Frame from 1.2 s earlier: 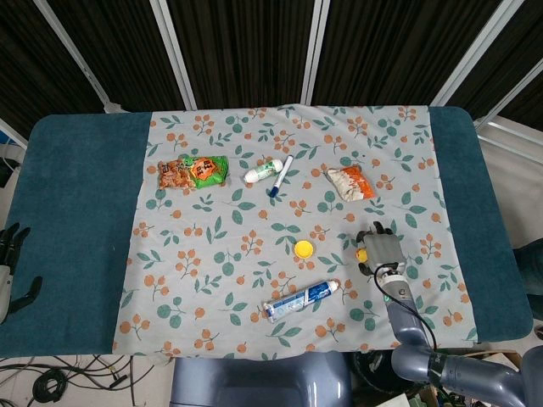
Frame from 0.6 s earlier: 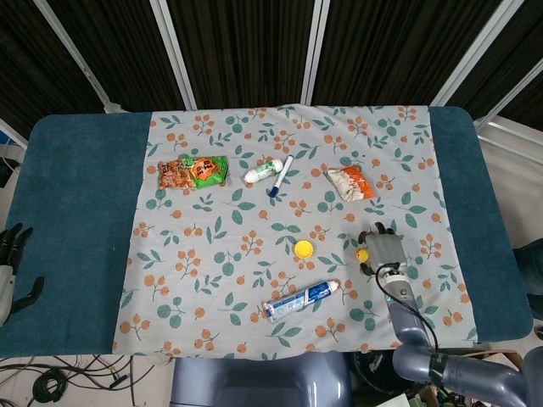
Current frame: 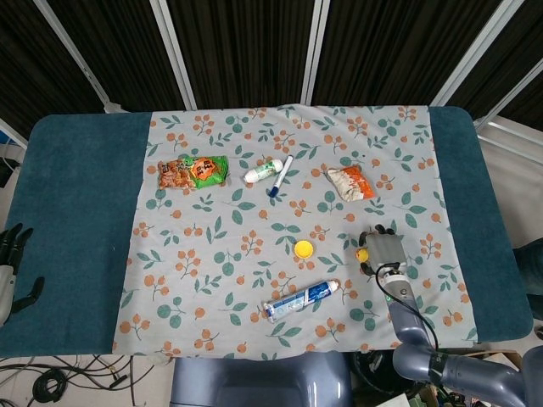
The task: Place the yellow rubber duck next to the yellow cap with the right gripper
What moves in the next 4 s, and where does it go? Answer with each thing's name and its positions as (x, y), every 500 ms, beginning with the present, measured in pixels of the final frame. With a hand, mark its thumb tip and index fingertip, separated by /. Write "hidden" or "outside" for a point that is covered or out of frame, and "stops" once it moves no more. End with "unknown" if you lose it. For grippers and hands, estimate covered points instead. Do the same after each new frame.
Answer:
yellow rubber duck: (364, 255) (362, 254) (351, 249) (330, 246) (315, 247) (311, 249) (306, 250) stops
right robot hand: (362, 264)/(361, 245) (361, 261)/(360, 246) (349, 257)/(347, 241) (329, 254)/(325, 238) (316, 256)/(311, 240) (311, 256)/(307, 241) (308, 257)/(303, 242) (307, 263)/(299, 232) (336, 255)/(327, 213)

